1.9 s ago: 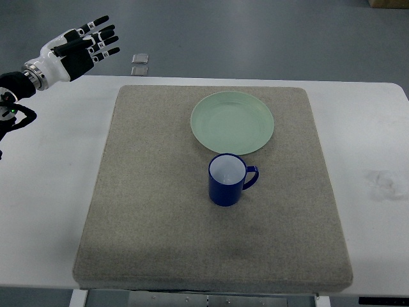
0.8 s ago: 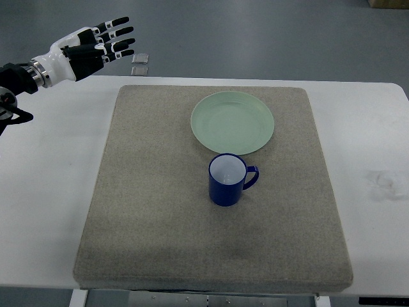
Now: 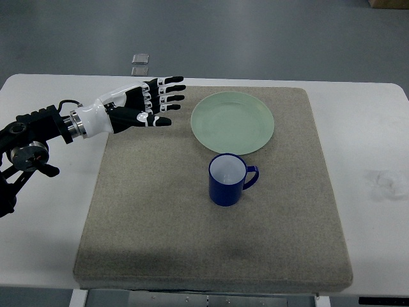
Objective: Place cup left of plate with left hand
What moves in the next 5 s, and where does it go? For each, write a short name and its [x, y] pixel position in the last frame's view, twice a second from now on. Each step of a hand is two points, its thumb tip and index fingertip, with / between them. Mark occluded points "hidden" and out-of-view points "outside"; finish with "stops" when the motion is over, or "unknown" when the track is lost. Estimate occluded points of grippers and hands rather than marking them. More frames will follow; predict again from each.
blue mug with white interior: [229, 179] [229, 179] [229, 179] [229, 179] [229, 179] [229, 179] [229, 179] [230, 183] [230, 186] [227, 172] [199, 126]
black and white robot hand: [170, 122]/[183, 79] [188, 147]/[203, 102] [205, 173]/[223, 125] [218, 192]/[238, 143] [224, 195]/[244, 147] [226, 196]/[246, 148] [227, 199]/[247, 150] [229, 200]/[248, 159] [231, 198]/[250, 165] [230, 182]/[247, 151] [202, 135]/[216, 101]

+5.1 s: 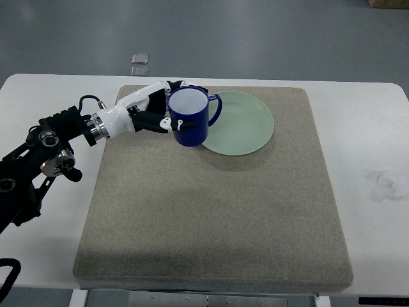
blue mug with white interior: [191, 116] [136, 89] [117, 88] [125, 102] [132, 113] [134, 116] stops
black and white robot hand: [195, 125]/[208, 91] [144, 95]/[147, 63] [125, 91]/[124, 63] [134, 103]/[132, 76] [141, 114]/[139, 88] [142, 120]/[137, 87] [127, 111]/[116, 70] [101, 83]/[92, 48] [83, 54]/[79, 28] [72, 28]/[75, 12] [86, 28]/[92, 15]

